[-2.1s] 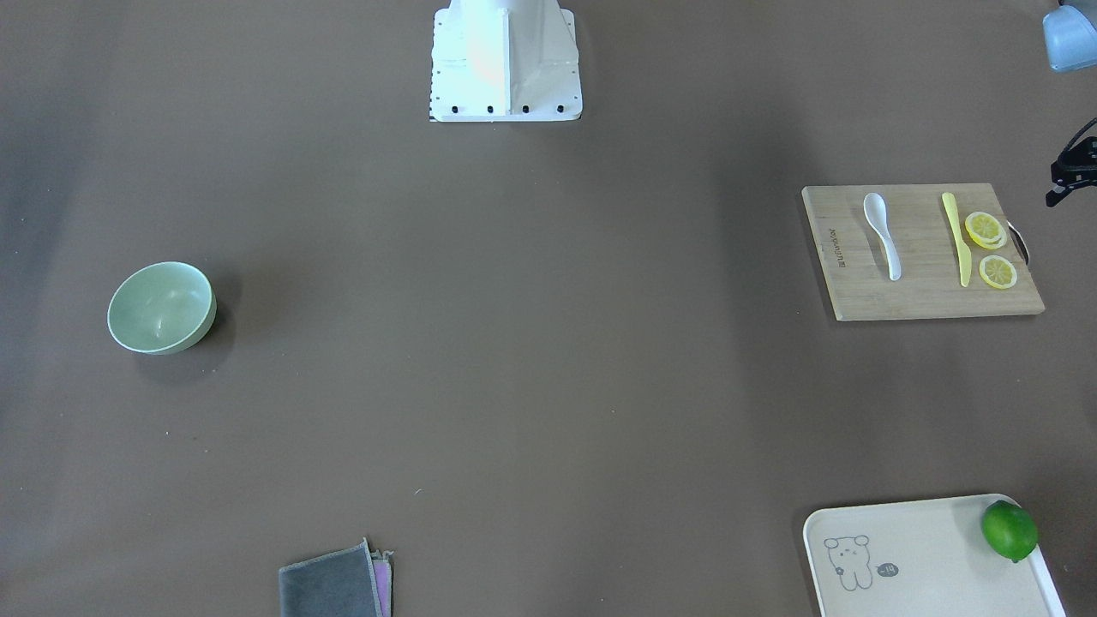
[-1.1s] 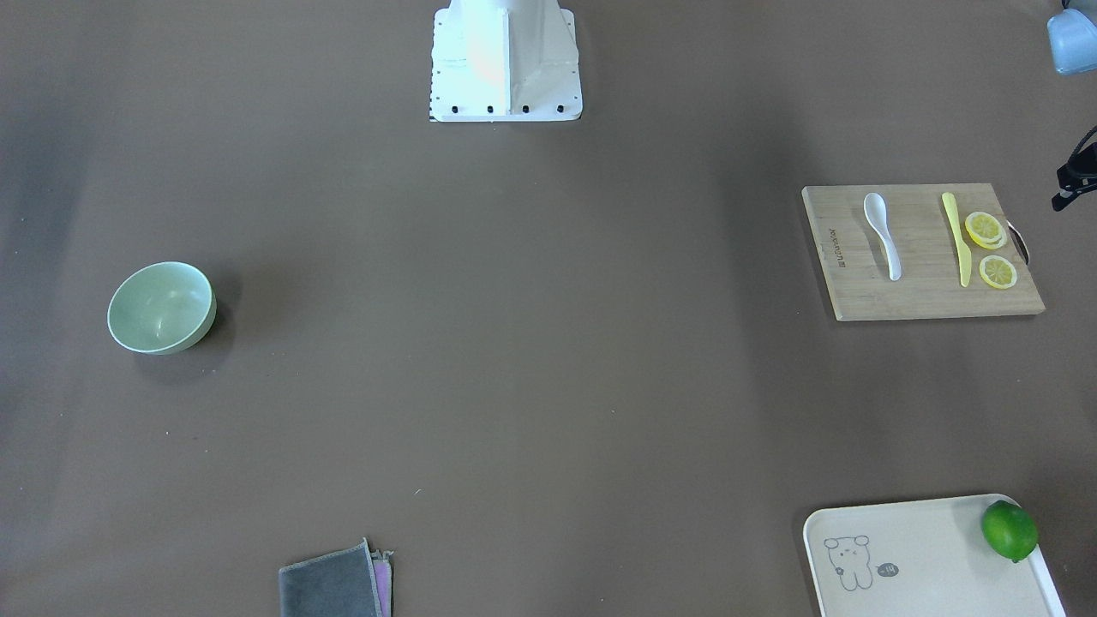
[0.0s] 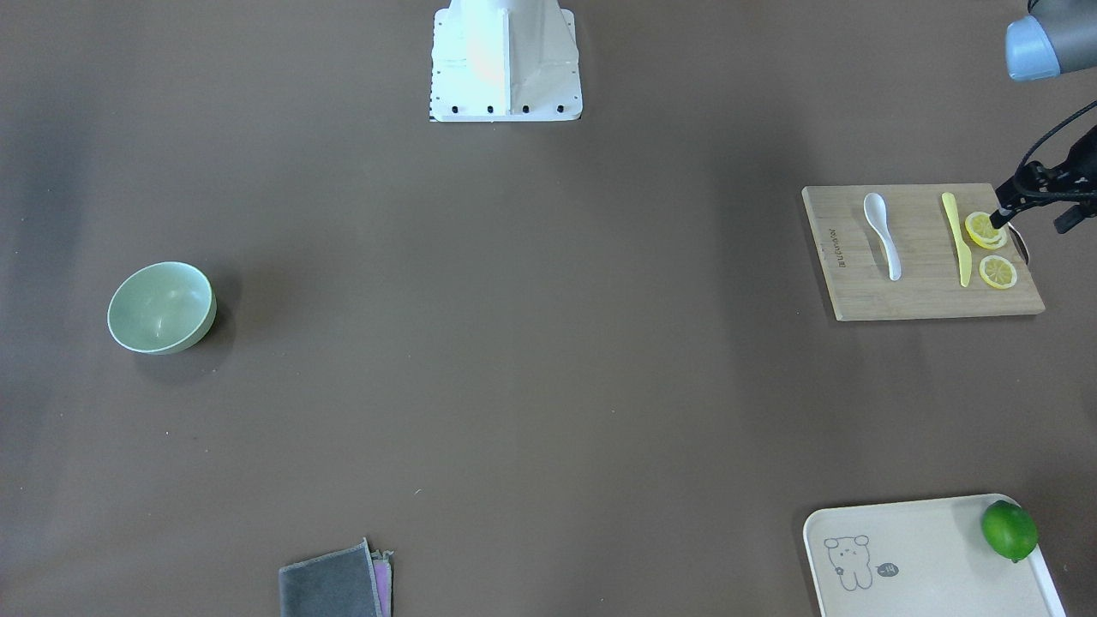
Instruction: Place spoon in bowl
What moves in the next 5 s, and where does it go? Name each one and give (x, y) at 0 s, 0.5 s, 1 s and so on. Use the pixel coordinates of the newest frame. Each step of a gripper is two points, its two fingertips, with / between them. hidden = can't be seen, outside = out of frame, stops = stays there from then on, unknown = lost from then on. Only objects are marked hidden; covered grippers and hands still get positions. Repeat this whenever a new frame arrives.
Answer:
pale green bowl: (161, 308) (161, 308) (161, 308) (174, 306) (192, 303) (209, 300) (311, 275) (407, 246) (464, 228) (502, 216) (516, 215)
white spoon: (881, 231) (881, 231) (881, 231) (881, 231) (881, 231) (881, 231) (881, 231) (880, 231) (837, 236) (773, 243) (685, 247)
robot's left gripper: (1056, 229)/(997, 224) (993, 233)/(938, 228) (953, 235)/(900, 231) (937, 235)/(885, 230) (924, 231)/(873, 226) (914, 232)/(866, 228) (904, 242)/(864, 239) (892, 247)/(868, 246) (880, 248)/(871, 248) (807, 261)/(799, 261) (658, 253)/(648, 253)
robot's right gripper: outside (21, 282)/outside (114, 295)/(51, 306) (147, 303)/(89, 313) (141, 312)/(119, 316) (165, 310)/(162, 310) (272, 282)/(269, 282) (376, 251)/(374, 252) (436, 229)/(434, 229) (471, 216)/(468, 216) (481, 221)/(458, 223)

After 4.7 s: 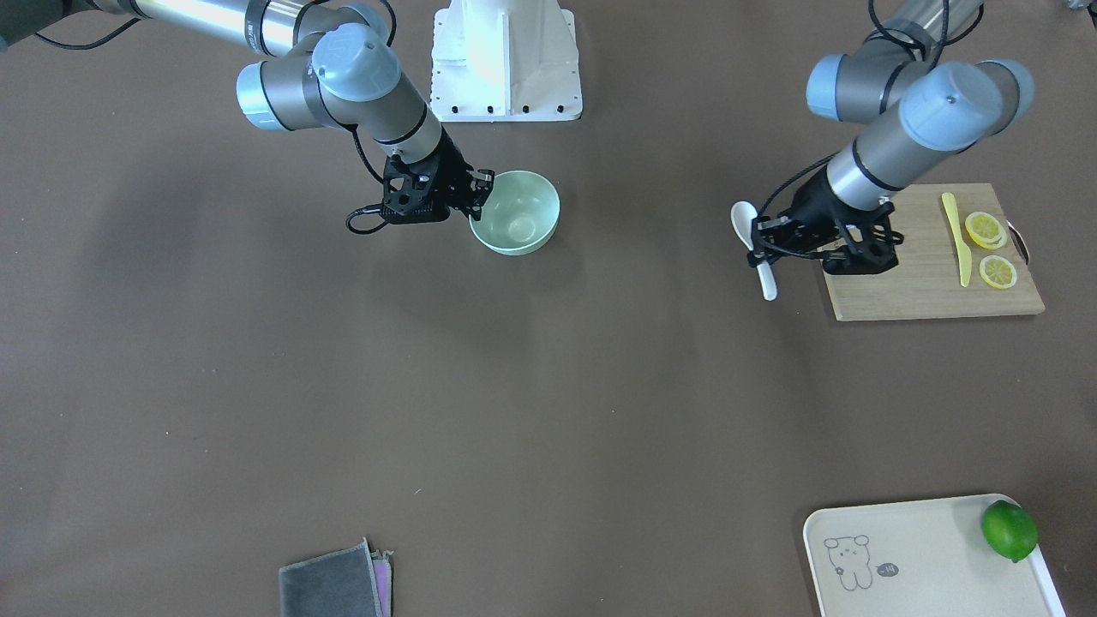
white spoon: (752, 245) (653, 247) (554, 250) (526, 245) (523, 238) stops
robot's left gripper: (761, 262)/(752, 262) (619, 250)/(609, 251) (547, 246)/(530, 248) (623, 229)/(566, 232) (759, 234)/(700, 229) (962, 247)/(898, 230) (1086, 242)/(1020, 219) outside/(1052, 190) outside/(1069, 189) outside/(1074, 183) outside/(1080, 188)
robot's right gripper: (475, 218)/(473, 218) (470, 221)/(433, 224) (351, 220)/(297, 226) (269, 227)/(214, 235) (137, 241)/(78, 255) outside outside outside outside outside outside

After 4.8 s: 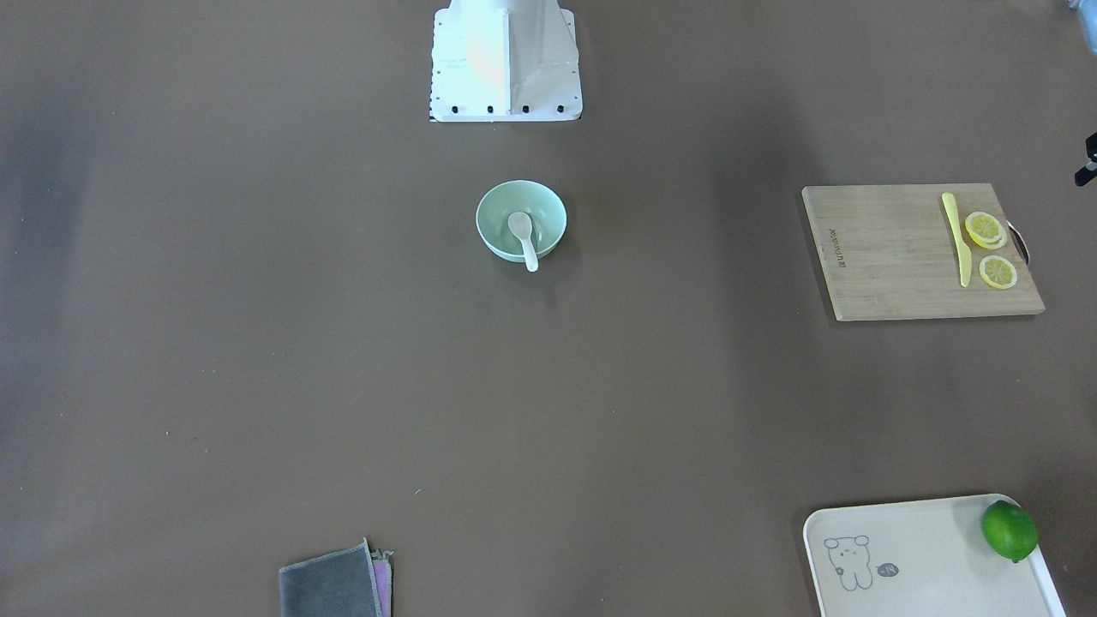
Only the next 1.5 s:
robot's left gripper: outside/(1078, 183) outside/(1083, 192) outside/(1085, 192) outside/(1093, 200)

